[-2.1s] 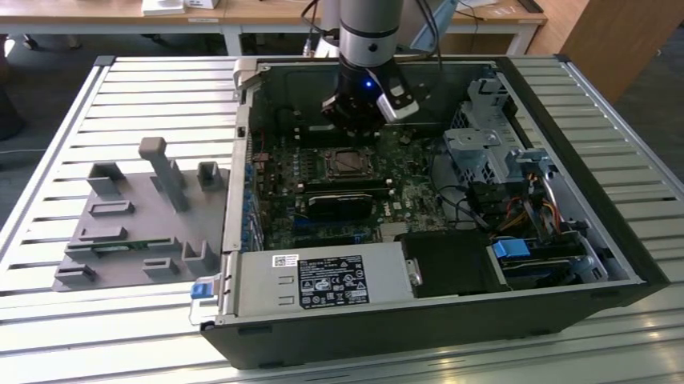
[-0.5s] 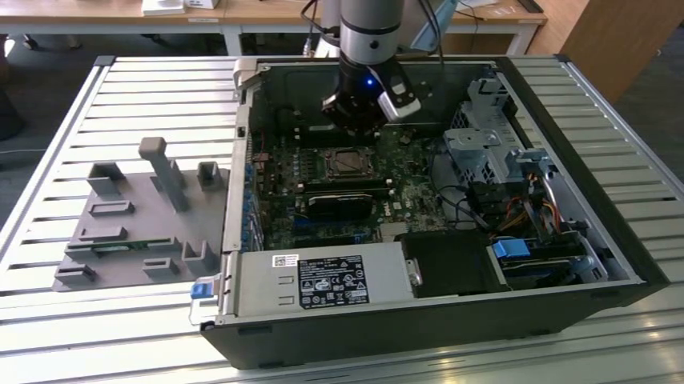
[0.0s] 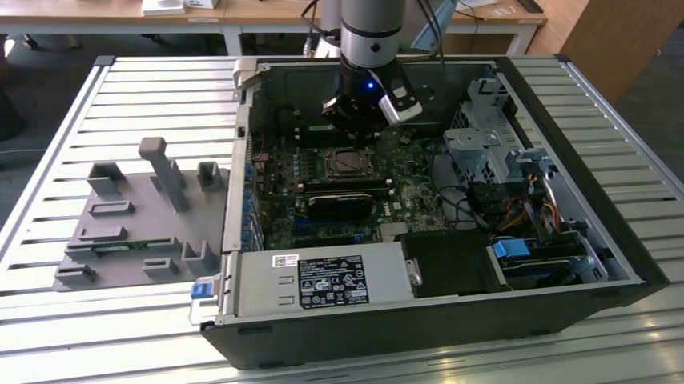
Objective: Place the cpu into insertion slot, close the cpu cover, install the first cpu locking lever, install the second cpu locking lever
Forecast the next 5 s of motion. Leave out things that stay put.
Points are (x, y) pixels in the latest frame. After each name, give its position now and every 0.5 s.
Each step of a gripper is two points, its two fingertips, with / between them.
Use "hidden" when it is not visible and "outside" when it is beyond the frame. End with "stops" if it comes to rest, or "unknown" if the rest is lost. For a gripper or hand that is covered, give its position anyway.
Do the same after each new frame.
gripper: (358, 153)/(358, 153) (359, 157)/(359, 157) (360, 158)/(359, 158) (360, 155)/(360, 155) (360, 151)/(360, 151) (361, 151)/(361, 151) (362, 157)/(362, 157) (362, 159)/(362, 160) (361, 161)/(361, 161) (362, 166)/(362, 166) (362, 167)/(362, 167)

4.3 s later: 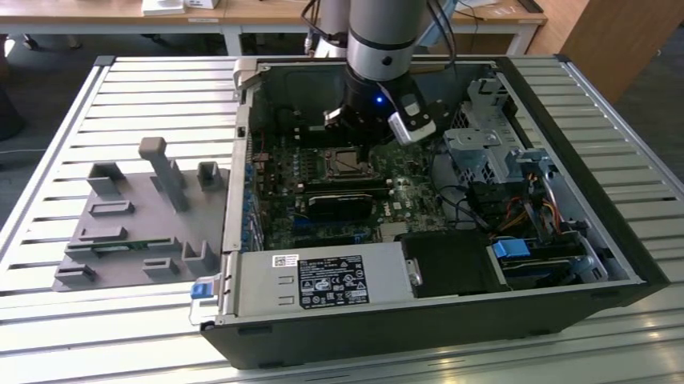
gripper: (362, 164)/(362, 164) (362, 167)/(362, 167) (362, 168)/(362, 168) (359, 169)/(359, 169) (351, 171)/(351, 171) (345, 173)/(345, 173) (344, 175)/(344, 175) (344, 173)/(343, 174) (342, 176)/(342, 176) (339, 178)/(338, 178) (338, 180)/(337, 180)

